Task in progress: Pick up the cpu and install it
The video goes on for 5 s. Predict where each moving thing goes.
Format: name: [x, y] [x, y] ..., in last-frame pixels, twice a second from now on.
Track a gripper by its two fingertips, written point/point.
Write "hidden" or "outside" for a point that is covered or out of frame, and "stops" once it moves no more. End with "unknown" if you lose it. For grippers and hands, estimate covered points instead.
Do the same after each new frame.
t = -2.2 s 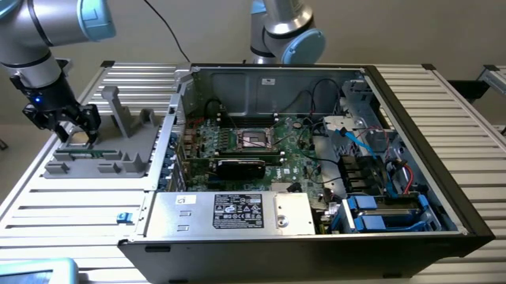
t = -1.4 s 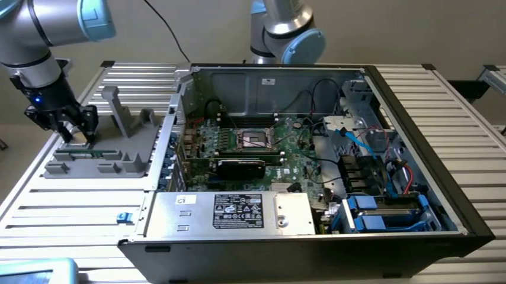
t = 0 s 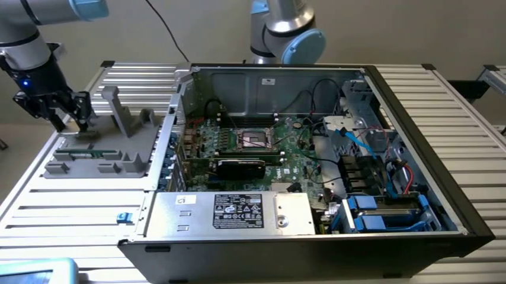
square silver CPU: [72, 127] [67, 120] [62, 112] [57, 104] [55, 96] [57, 86] [61, 77] [68, 69] [78, 65] [89, 62] [101, 62]
gripper: [83, 129]/[63, 129] [79, 122]/[58, 122] [74, 114]/[52, 114] [70, 106]/[47, 106] [69, 98]/[45, 97] [72, 89]/[48, 88] [76, 79]/[51, 78] [83, 71]/[58, 70] [93, 67]/[68, 66] [105, 65]/[79, 64] [117, 65]/[92, 64]

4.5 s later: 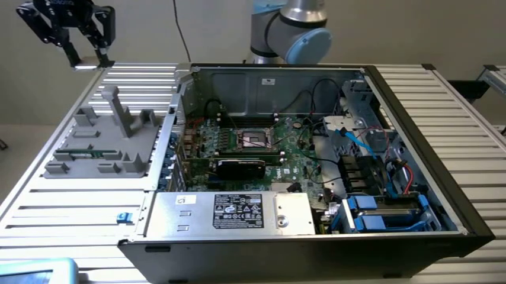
square silver CPU: [89, 62] [101, 62] [114, 61] [126, 61] [139, 61] [151, 61] [163, 61] [175, 61] [182, 63] [190, 65] [197, 67]
gripper: [105, 65]/[79, 64] [117, 65]/[92, 64] [129, 64]/[104, 63] [141, 64]/[116, 63] [154, 64]/[129, 63] [166, 64]/[141, 63] [178, 64]/[153, 63] [189, 64]/[164, 63] [199, 65]/[174, 64] [205, 67]/[180, 66] [211, 69]/[187, 69]

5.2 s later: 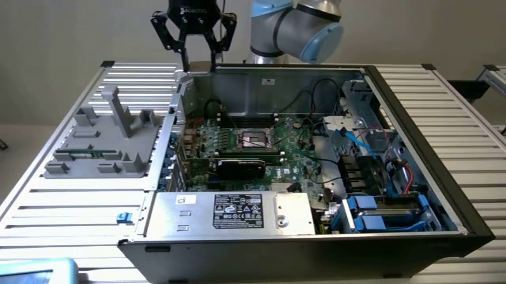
square silver CPU: [200, 68] [208, 70] [217, 72] [226, 74] [233, 77] [240, 80] [245, 82] [249, 84] stops
gripper: [213, 70]/[189, 70] [221, 73]/[198, 72] [231, 74]/[207, 74] [239, 77]/[216, 77] [246, 80]/[223, 80] [252, 82]/[230, 82] [257, 85]/[235, 85] [261, 87]/[239, 87] stops

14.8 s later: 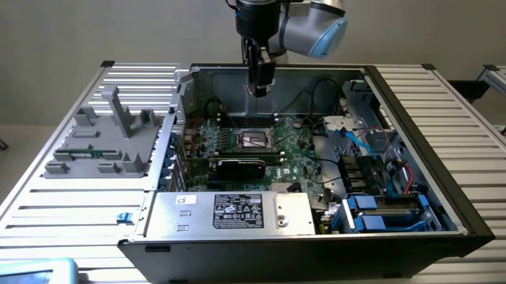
square silver CPU: [257, 88] [258, 88] [258, 89] [259, 90] [259, 91] [259, 93] [258, 97] [258, 101] [258, 103] [258, 106] [258, 108]
gripper: [260, 96]/[254, 83] [259, 96]/[255, 83] [258, 97]/[256, 84] [258, 99]/[256, 85] [258, 99]/[257, 85] [258, 100]/[257, 87] [258, 106]/[257, 92] [257, 109]/[258, 95] [257, 112]/[258, 99] stops

